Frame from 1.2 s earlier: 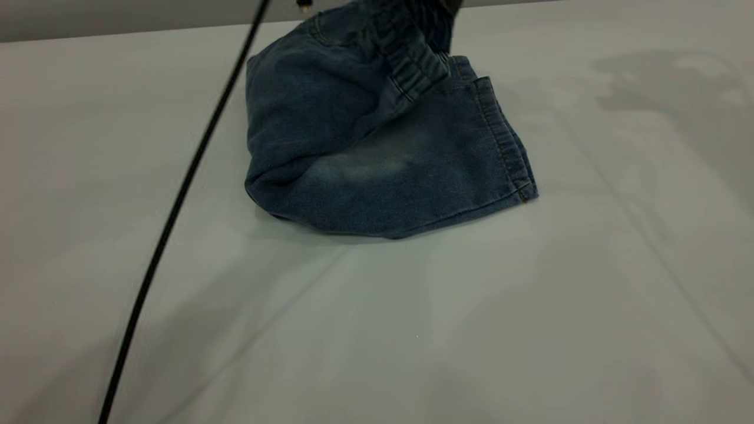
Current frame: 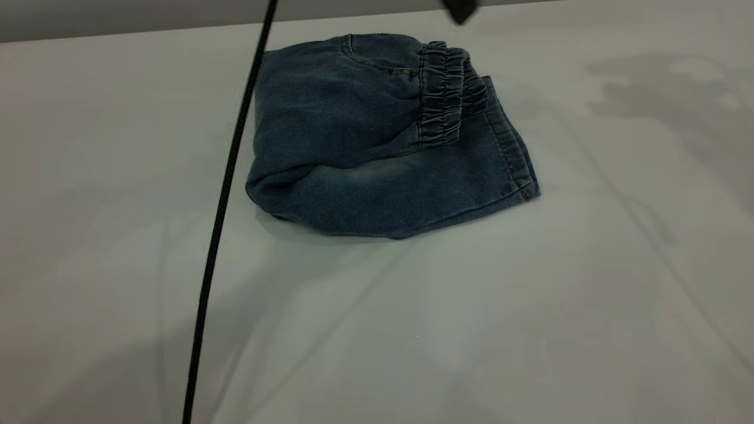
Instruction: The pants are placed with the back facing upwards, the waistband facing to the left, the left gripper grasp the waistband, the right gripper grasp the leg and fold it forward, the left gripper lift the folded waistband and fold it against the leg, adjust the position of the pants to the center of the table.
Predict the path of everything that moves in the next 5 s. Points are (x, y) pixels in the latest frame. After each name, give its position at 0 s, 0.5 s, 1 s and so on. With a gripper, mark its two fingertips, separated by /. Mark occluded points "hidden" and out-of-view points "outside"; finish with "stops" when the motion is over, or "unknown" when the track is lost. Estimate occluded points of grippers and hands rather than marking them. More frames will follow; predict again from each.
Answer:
blue denim pants: (384, 139) (384, 139) (384, 140) (386, 145) (392, 152) (398, 160) stops
left gripper: (457, 22)/(463, 22) (363, 67)/(370, 67) (368, 126)/(376, 126) (374, 150)/(384, 149) (377, 114)/(386, 113) (380, 76)/(389, 75) (382, 53)/(390, 52) outside outside outside outside

